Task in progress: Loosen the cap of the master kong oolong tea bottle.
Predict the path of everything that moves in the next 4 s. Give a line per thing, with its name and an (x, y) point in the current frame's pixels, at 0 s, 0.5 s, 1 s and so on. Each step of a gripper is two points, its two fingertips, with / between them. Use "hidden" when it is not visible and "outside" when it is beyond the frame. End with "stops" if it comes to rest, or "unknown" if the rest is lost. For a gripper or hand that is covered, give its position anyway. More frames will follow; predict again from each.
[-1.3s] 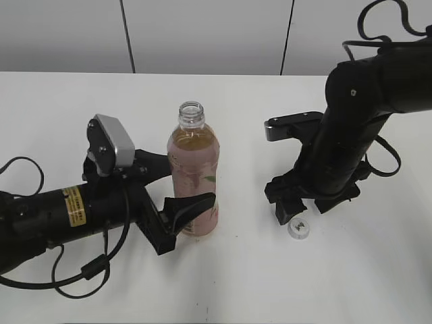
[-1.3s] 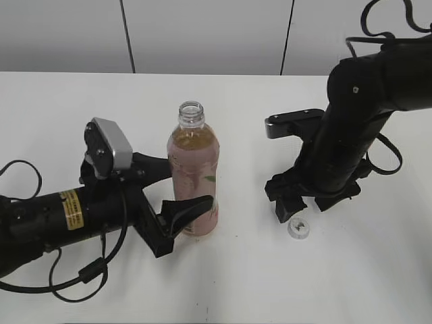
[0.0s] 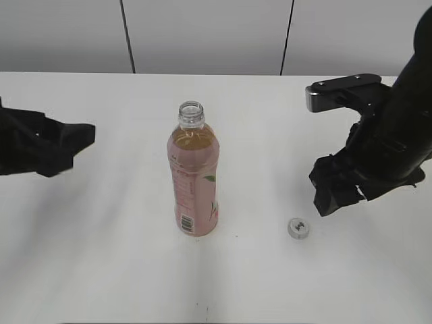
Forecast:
robot's left gripper: (50, 117)/(83, 127) outside outside stops
robot's right gripper: (324, 211)/(362, 197) (390, 244)/(431, 224) outside outside stops

